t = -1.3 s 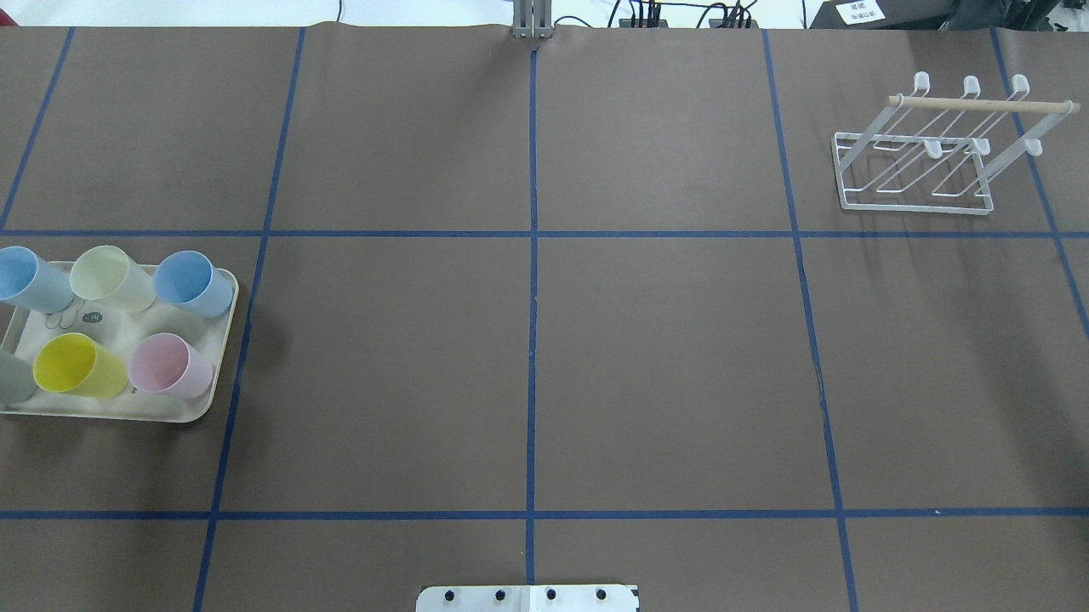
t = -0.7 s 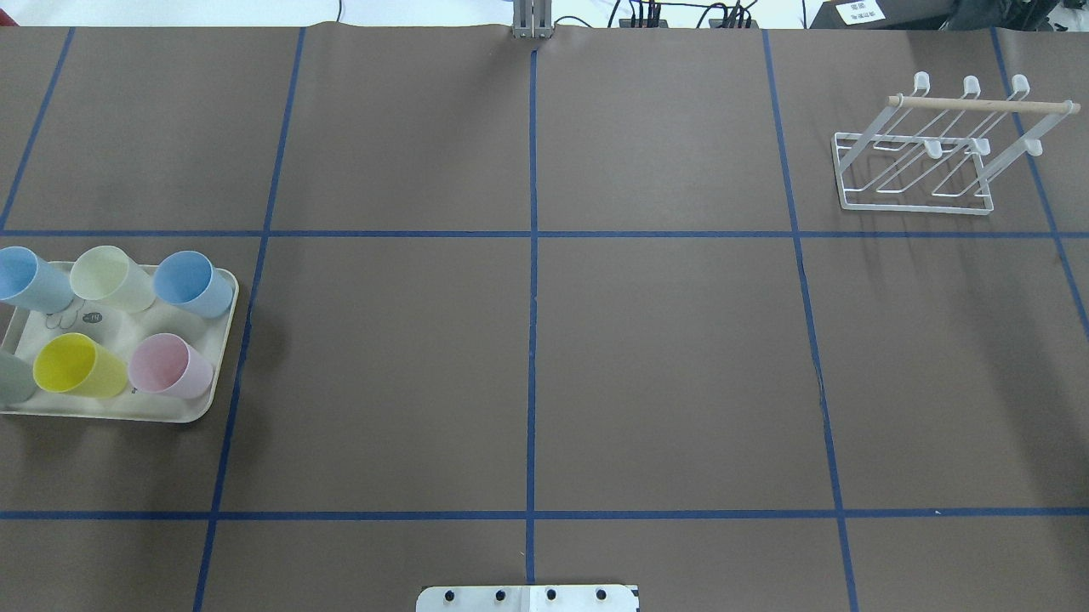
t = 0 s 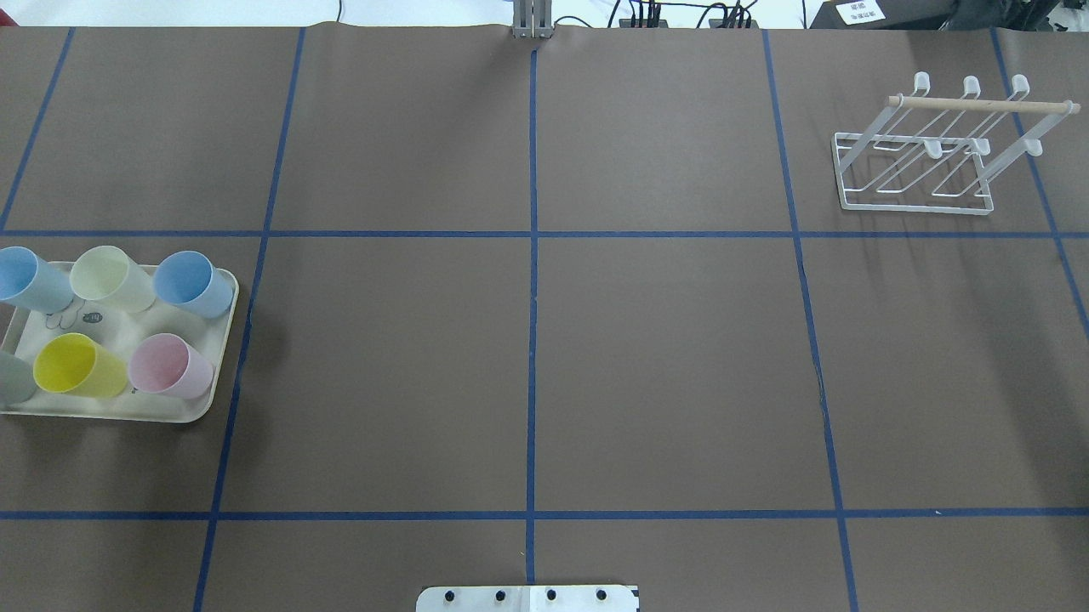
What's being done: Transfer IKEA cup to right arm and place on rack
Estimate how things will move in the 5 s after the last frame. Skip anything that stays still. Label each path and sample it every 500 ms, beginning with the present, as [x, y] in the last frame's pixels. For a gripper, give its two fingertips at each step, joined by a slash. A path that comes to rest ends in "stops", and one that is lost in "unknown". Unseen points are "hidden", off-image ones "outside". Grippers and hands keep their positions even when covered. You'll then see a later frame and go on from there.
pale grey cup: [3, 377] [3, 377] [3, 377] [3, 377] [3, 377] [2, 376] hidden hidden [18, 209] [108, 181] [214, 179]
robot's left gripper: outside outside outside outside outside outside outside outside outside [57, 200]/[59, 199] [183, 206]/[185, 205]
robot's right gripper: outside outside outside outside outside outside outside outside [985, 177]/[1031, 168] [850, 137]/[897, 143] [734, 137]/[785, 150]

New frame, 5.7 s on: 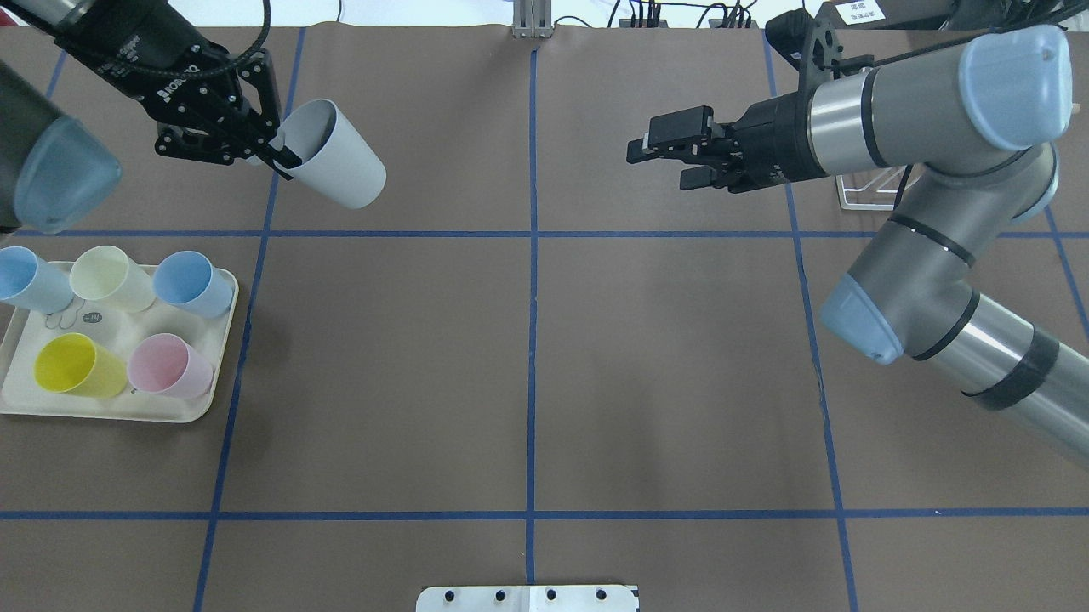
pale grey cup: [334, 153] [385, 133] [428, 112] [438, 95] [448, 79] [458, 66] [467, 64] [473, 65] [475, 68] stops
robot's left gripper: [295, 173]/[297, 172] [351, 154]/[353, 153] [402, 143]/[403, 141] [421, 140]/[422, 138] [417, 119]/[417, 116] [439, 114]/[440, 111] [445, 117]/[445, 114] [445, 109]/[445, 106] [448, 120]/[448, 116] stops
robot's right gripper: [629, 156]/[678, 181] [603, 160]/[644, 193] [595, 150]/[631, 191] [576, 133]/[611, 179] [556, 97]/[580, 155] [530, 57]/[546, 124] [517, 48]/[531, 117] [511, 47]/[518, 119] [513, 38]/[510, 112] [513, 22]/[503, 102] [508, 29]/[499, 103]

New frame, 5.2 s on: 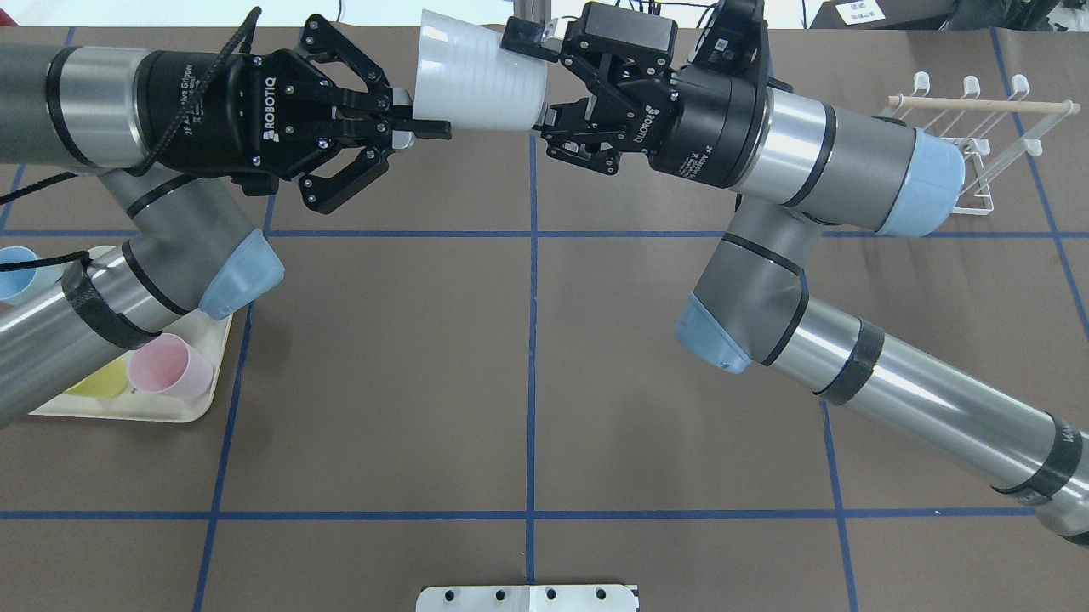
pale grey cup: [480, 75] [479, 73] [485, 74] [540, 100] [662, 107] [792, 92] [906, 86] [943, 99] [965, 116] [976, 127] [959, 132]
robot's left gripper: [454, 126]/[454, 122] [450, 129]/[450, 122] [420, 175]/[419, 64] [343, 200]/[334, 89] [315, 186]/[313, 96] [310, 173]/[319, 91] [296, 154]/[310, 76] [188, 76]/[215, 11] [98, 42]/outside [58, 44]/[110, 10] [54, 47]/[106, 13]
robot's right gripper: [505, 33]/[497, 102] [506, 42]/[498, 101] [512, 43]/[503, 100] [557, 75]/[558, 113] [663, 93]/[681, 110] [799, 60]/[828, 77] [901, 61]/[945, 66] [958, 79]/[1009, 78] [961, 105]/[1013, 100] [959, 112]/[1009, 105] [940, 116]/[988, 109]

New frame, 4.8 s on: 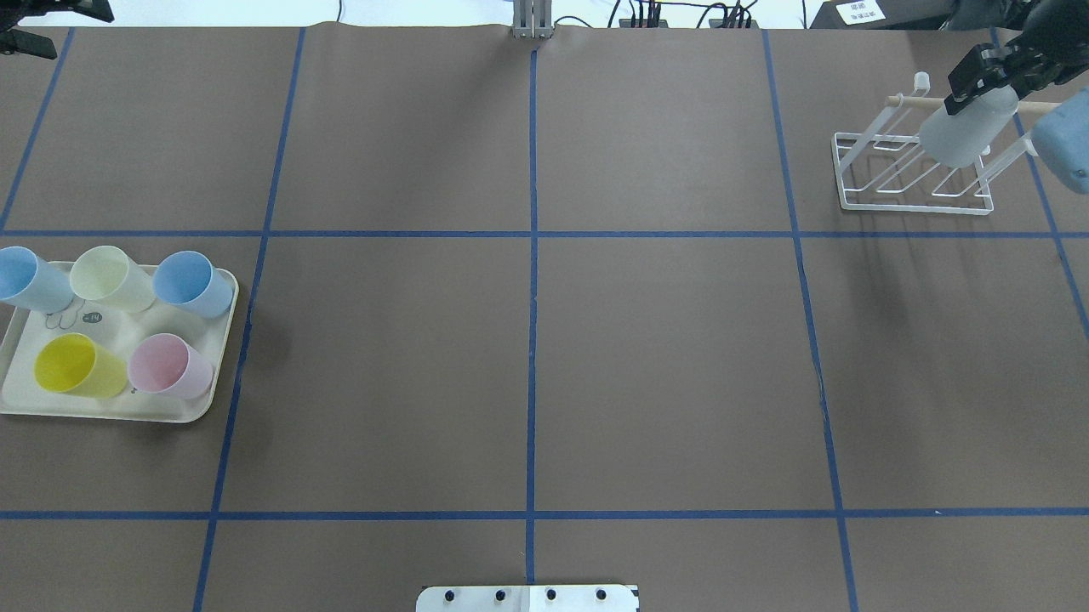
pale grey cup: [968, 126] [950, 137] [942, 145] [922, 160] [915, 165] stops
yellow cup: [78, 365] [78, 365] [78, 365] [78, 365] [78, 365] [78, 365] [78, 365] [73, 369] [66, 373] [56, 376] [38, 332]
robot's left gripper: [55, 46]/[107, 13] [54, 47]/[106, 13] [49, 52]/[103, 20] [6, 116]/[67, 98] outside/[37, 227] outside/[21, 307] outside/[48, 338] [7, 362]/[73, 365] [35, 370]/[65, 371] [25, 376]/[27, 376] outside
robot's right gripper: [950, 110]/[999, 103] [931, 122]/[978, 116] [923, 129]/[970, 122] [913, 127]/[977, 117] [909, 123]/[972, 114] [905, 123]/[968, 114] [904, 122]/[967, 112] [906, 129]/[968, 120] [907, 134]/[968, 125] [907, 133]/[968, 124] [889, 127]/[952, 121]

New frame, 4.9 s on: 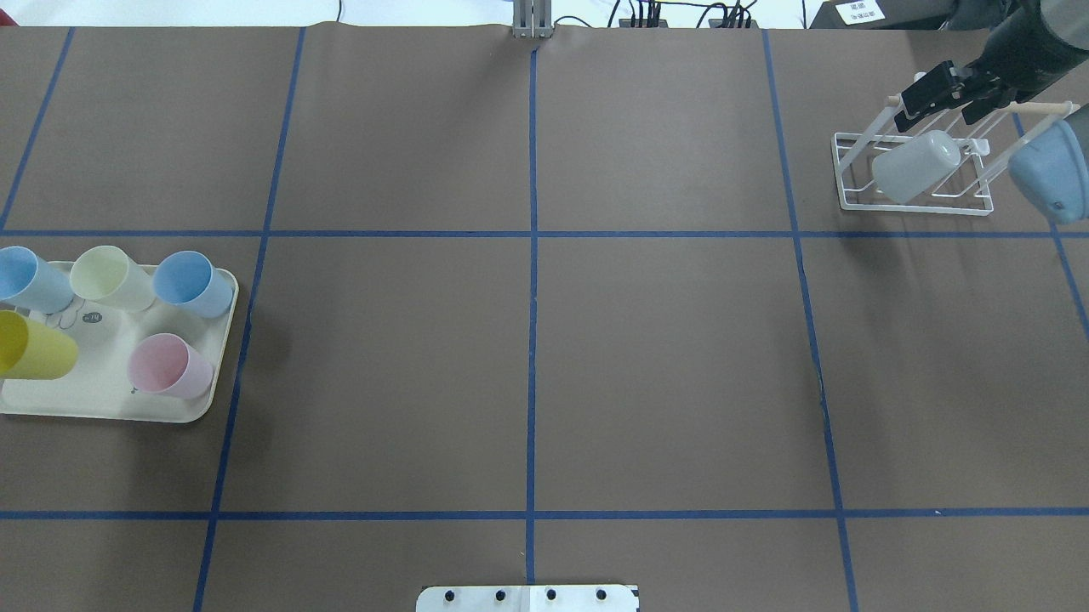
yellow cup: [25, 347] [89, 271] [207, 222] [333, 178] [458, 133] [502, 138] [526, 156] [550, 173] [550, 174] [550, 175] [568, 163]
robot's left gripper: outside [45, 281]/[46, 281] [233, 215]/[235, 214] [375, 189]/[376, 188] [449, 166]/[449, 164] [486, 173]/[486, 170] [503, 209]/[503, 206] [519, 224]/[519, 221] [519, 228]/[519, 225] [511, 242]/[512, 222] [423, 225]/[420, 127]
robot's right gripper: [897, 128]/[960, 120] [822, 142]/[883, 142] [735, 165]/[785, 183] [711, 162]/[743, 197] [682, 169]/[684, 217] [657, 192]/[627, 246] [612, 164]/[577, 224] [594, 149]/[559, 212] [583, 150]/[554, 205] [578, 153]/[554, 199] [598, 142]/[573, 186]

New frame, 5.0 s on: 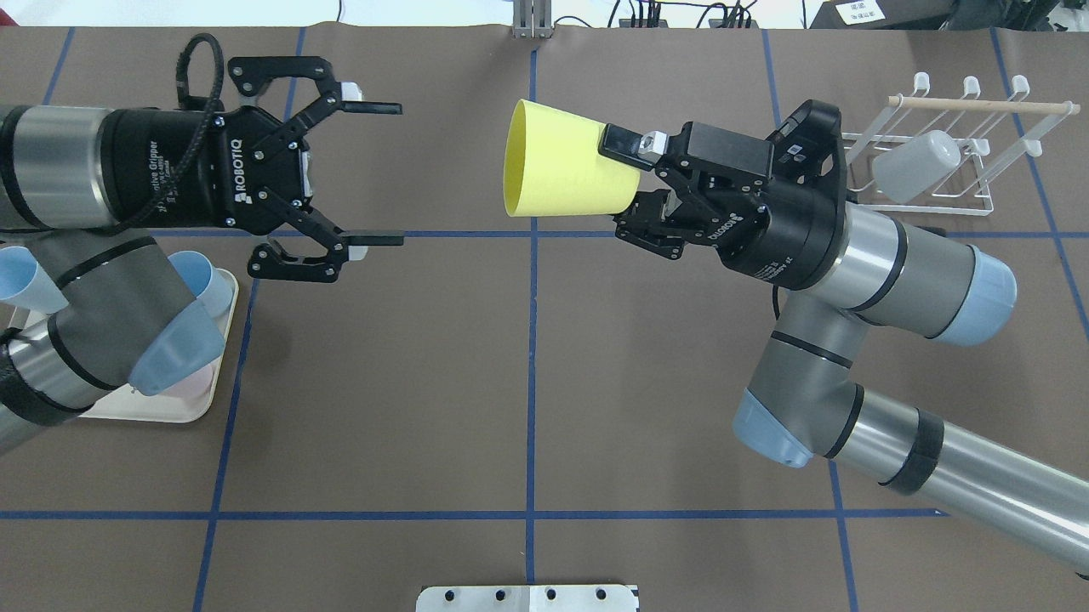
yellow cup: [570, 162] [637, 198] [752, 157] [891, 79] [999, 57] [1030, 94] [1030, 135] [1023, 139] [1012, 126] [1009, 128] [1004, 134]
robot's left gripper: [410, 227]/[408, 124] [272, 221]/[293, 141] [183, 219]/[219, 167] [123, 182]/[169, 149] [76, 166]/[141, 149] [38, 170]/[115, 159] stops
robot's right gripper: [602, 142]/[578, 185] [651, 187]/[648, 207] [747, 151]/[763, 160] [898, 59]/[926, 61] [998, 41]/[1038, 34] [1033, 92]/[1077, 79] [1013, 133]/[1057, 119] [1004, 136]/[1049, 121] [994, 119]/[1038, 104] [990, 122]/[1035, 106] [986, 127]/[1031, 111]

